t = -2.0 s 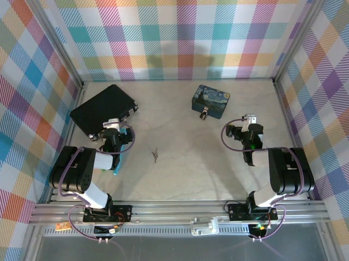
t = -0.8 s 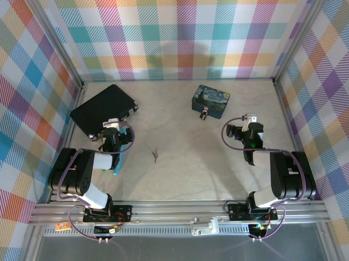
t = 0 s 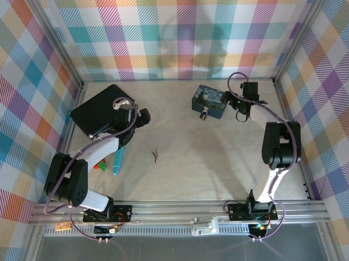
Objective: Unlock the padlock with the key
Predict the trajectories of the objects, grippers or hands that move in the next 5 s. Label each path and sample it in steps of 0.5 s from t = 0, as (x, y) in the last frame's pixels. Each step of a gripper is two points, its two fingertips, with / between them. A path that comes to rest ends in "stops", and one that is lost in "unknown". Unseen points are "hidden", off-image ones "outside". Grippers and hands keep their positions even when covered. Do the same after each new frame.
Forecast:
blue Starry Night tin box: (210, 101) (208, 101) (195, 107) (182, 112) (177, 115) stops
small metal padlock: (204, 114) (203, 114) (194, 120) (185, 126) (182, 128) stops
small keys on a ring: (155, 156) (155, 156) (155, 156) (155, 156) hidden hidden hidden (156, 156) (176, 156) (188, 151) (191, 147)
robot's left gripper: (127, 119)/(144, 113) (133, 122)/(148, 115) (139, 125)/(153, 117) (132, 128)/(147, 119) (122, 131)/(138, 120) (112, 138)/(126, 125) (110, 139)/(124, 127) (109, 140)/(124, 127) (123, 142)/(136, 130) (153, 144)/(166, 135) (172, 140)/(181, 133)
robot's right gripper: (224, 98)/(237, 105) (216, 102)/(224, 106) (200, 109)/(207, 109) (187, 113)/(197, 111) (167, 139)/(177, 134) (157, 157)/(164, 153) (150, 156)/(159, 152) (154, 153)/(159, 151) (176, 153)/(176, 153) (189, 151)/(189, 151) (190, 144)/(190, 144)

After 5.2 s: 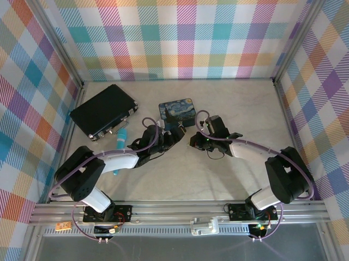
small keys on a ring: (191, 145) (191, 151) (186, 152) hidden hidden hidden (181, 160) (181, 162) (181, 163) (181, 164) hidden
robot's left gripper: (175, 140)/(184, 133) (172, 138)/(182, 129) (164, 136)/(175, 128) (146, 132)/(158, 122) (142, 136)/(155, 125) (141, 135)/(154, 125) (138, 134)/(151, 123) (136, 135)/(149, 124) (133, 135)/(146, 124) (130, 135)/(143, 123) (136, 139)/(149, 128)
robot's right gripper: (190, 143)/(190, 143) (193, 150)/(197, 151) (192, 151)/(201, 150) (180, 152)/(190, 150) (171, 149)/(180, 145) (170, 158)/(179, 155) (176, 156)/(188, 154) (169, 157)/(179, 155) (169, 157)/(178, 153) (178, 162)/(183, 159) (182, 157)/(183, 156)

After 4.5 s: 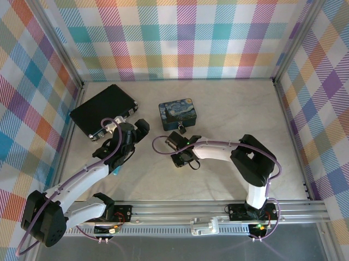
small keys on a ring: (181, 164) hidden hidden hidden (183, 148) (183, 147) hidden hidden hidden (183, 154) (183, 154)
robot's left gripper: (130, 135)/(143, 123) (136, 138)/(148, 127) (156, 148)/(165, 135) (175, 147)/(177, 133) (183, 144)/(183, 131) (183, 147)/(184, 133) (185, 144)/(184, 133) (184, 139)/(184, 139) (182, 136)/(182, 136) (174, 131)/(174, 131) (157, 131)/(158, 128)
robot's right gripper: (178, 162)/(183, 159) (182, 157)/(182, 156) (188, 147)/(188, 147) (183, 149)/(183, 149) (181, 147)/(181, 146) (182, 144)/(182, 144) (182, 147)/(182, 147) (183, 146)/(183, 146) (186, 143)/(187, 142) (189, 145)/(195, 143) (184, 153)/(192, 151)

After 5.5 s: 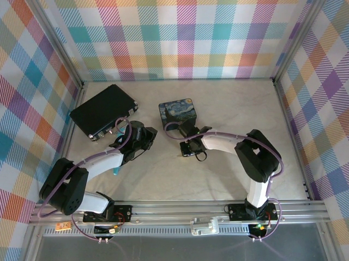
robot's left gripper: (154, 134)/(155, 131) (154, 134)/(155, 132) (150, 138)/(154, 130) (150, 140)/(153, 131) (166, 143)/(170, 135) (182, 142)/(186, 133) (186, 144)/(189, 134) (189, 144)/(191, 133) (190, 137)/(190, 137) (190, 139)/(191, 135) (190, 140)/(192, 133)
robot's right gripper: (185, 153)/(190, 152) (186, 156)/(192, 154) (183, 159)/(189, 157) (185, 156)/(185, 156) (194, 146)/(194, 146) (193, 140)/(193, 140) (190, 145)/(190, 145) (188, 145)/(188, 145) (190, 145)/(190, 145) (191, 139)/(191, 139) (189, 139)/(189, 139)

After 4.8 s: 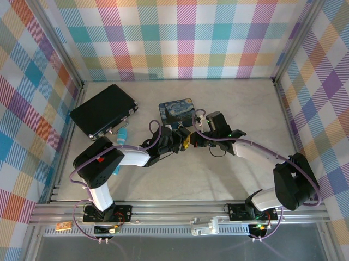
small keys on a ring: hidden hidden hidden hidden hidden hidden hidden (201, 159) (201, 159) (201, 159) (203, 151)
robot's left gripper: (190, 140)/(192, 133) (190, 140)/(192, 133) (190, 141)/(192, 133) (190, 141)/(192, 133) (190, 142)/(192, 132) (190, 142)/(192, 133) (181, 138)/(183, 129) (168, 137)/(173, 129) (165, 138)/(171, 130) (164, 136)/(169, 128) (165, 134)/(170, 126)
robot's right gripper: (190, 140)/(190, 140) (189, 139)/(189, 139) (189, 139)/(189, 139) (189, 139)/(189, 139) (189, 138)/(189, 138) (189, 140)/(189, 140) (193, 145)/(193, 145) (196, 152)/(198, 152) (197, 153)/(204, 152) (201, 155)/(201, 155) (202, 147)/(202, 147)

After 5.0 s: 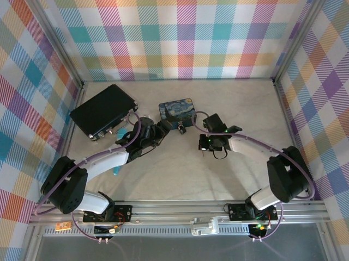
small keys on a ring: (203, 151) (198, 140) (196, 138) (195, 135) (193, 130) (193, 136) (192, 136) (189, 132) (187, 130) stops
robot's left gripper: (165, 134)/(170, 126) (186, 133)/(191, 130) (190, 133)/(193, 131) (191, 131)/(191, 131) (190, 122)/(190, 122) (191, 127)/(191, 127) (192, 125)/(192, 125) (179, 122)/(185, 118) (182, 126)/(185, 118) (185, 124)/(186, 119) (185, 122)/(185, 122)
robot's right gripper: (201, 146)/(202, 146) (198, 133)/(198, 134) (198, 133)/(198, 133) (195, 129)/(201, 131) (196, 129)/(199, 128) (194, 132)/(196, 130) (191, 133)/(192, 133) (192, 132)/(193, 132) (190, 125)/(190, 125) (187, 126)/(187, 126) (187, 127)/(187, 127)

